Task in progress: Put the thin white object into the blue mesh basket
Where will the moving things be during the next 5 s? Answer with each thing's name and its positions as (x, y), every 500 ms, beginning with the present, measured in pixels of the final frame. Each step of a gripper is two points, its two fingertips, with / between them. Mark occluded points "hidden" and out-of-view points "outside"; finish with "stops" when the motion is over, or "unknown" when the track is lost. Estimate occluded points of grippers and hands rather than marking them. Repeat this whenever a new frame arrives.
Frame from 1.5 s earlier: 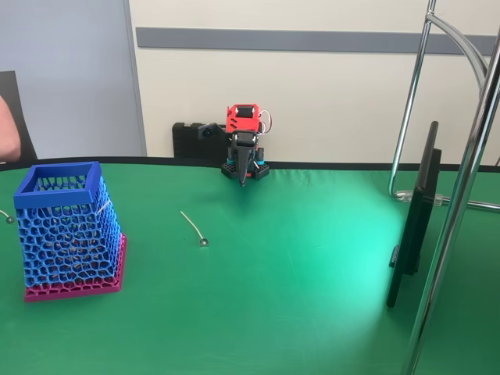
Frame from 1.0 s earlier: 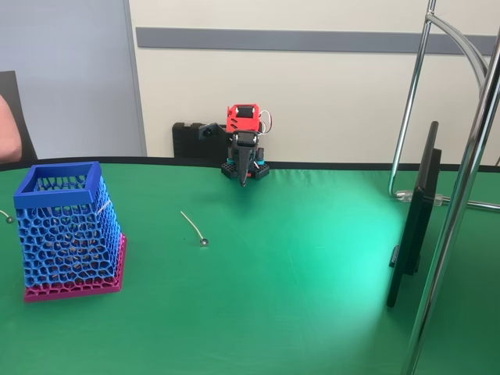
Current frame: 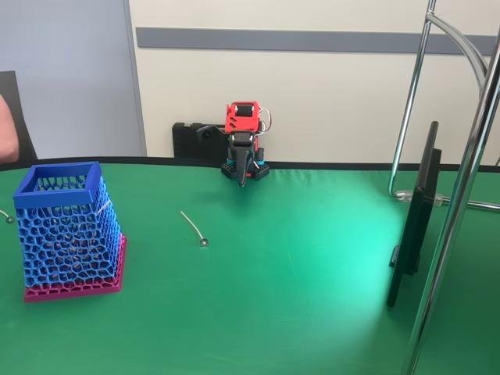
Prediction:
gripper: (241, 188)/(241, 188) (227, 183)/(227, 183) (218, 192)/(218, 192) (207, 211)/(206, 211) (202, 226)/(191, 226) (205, 237)/(195, 238) (206, 240)/(197, 240) (206, 241)/(196, 241) (206, 243)/(197, 243) (206, 243)/(198, 244) (206, 243)/(203, 243)

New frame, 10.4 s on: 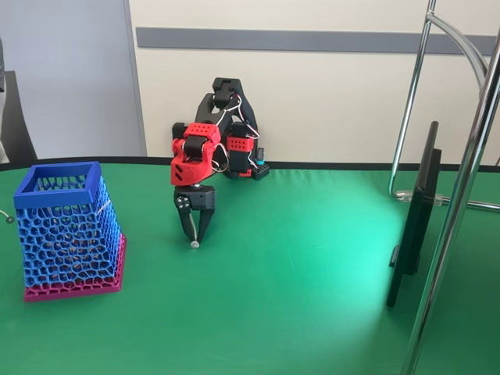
thin white stick with round metal head: (194, 230) (192, 230) (196, 223) (201, 204) (178, 177) (146, 137) (114, 112) (88, 116) (63, 120) (49, 126) (44, 132)
gripper: (197, 244)/(193, 244) (197, 244)/(194, 244) (203, 237)/(200, 237) (213, 213)/(211, 213) (189, 186)/(186, 186) (151, 128)/(149, 126) (122, 116)/(120, 114) (96, 127)/(94, 124) (59, 113)/(58, 110) (46, 120)/(45, 118) (49, 133)/(39, 121)

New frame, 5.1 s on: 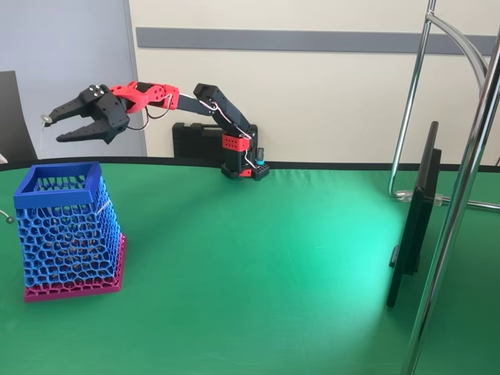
thin white stick with round metal head: (43, 133) (41, 139) (41, 152) (34, 151) (28, 123) (30, 123) (36, 130) (47, 147) (61, 166) (74, 186) (77, 190)
gripper: (51, 138)/(38, 123) (55, 145)/(34, 124) (59, 165)/(34, 140) (53, 167)/(28, 139) (46, 132)/(23, 111) (48, 126)/(25, 101) (54, 134)/(29, 111) (80, 141)/(51, 118) (86, 145)/(55, 122) (82, 37)/(72, 22) outside

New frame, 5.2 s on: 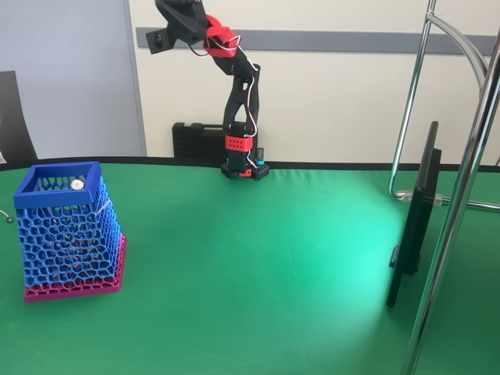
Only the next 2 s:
gripper: outside (203, 42)/(203, 42) (229, 106)/(229, 106) (238, 148)/(238, 148) (238, 175)/(238, 175)

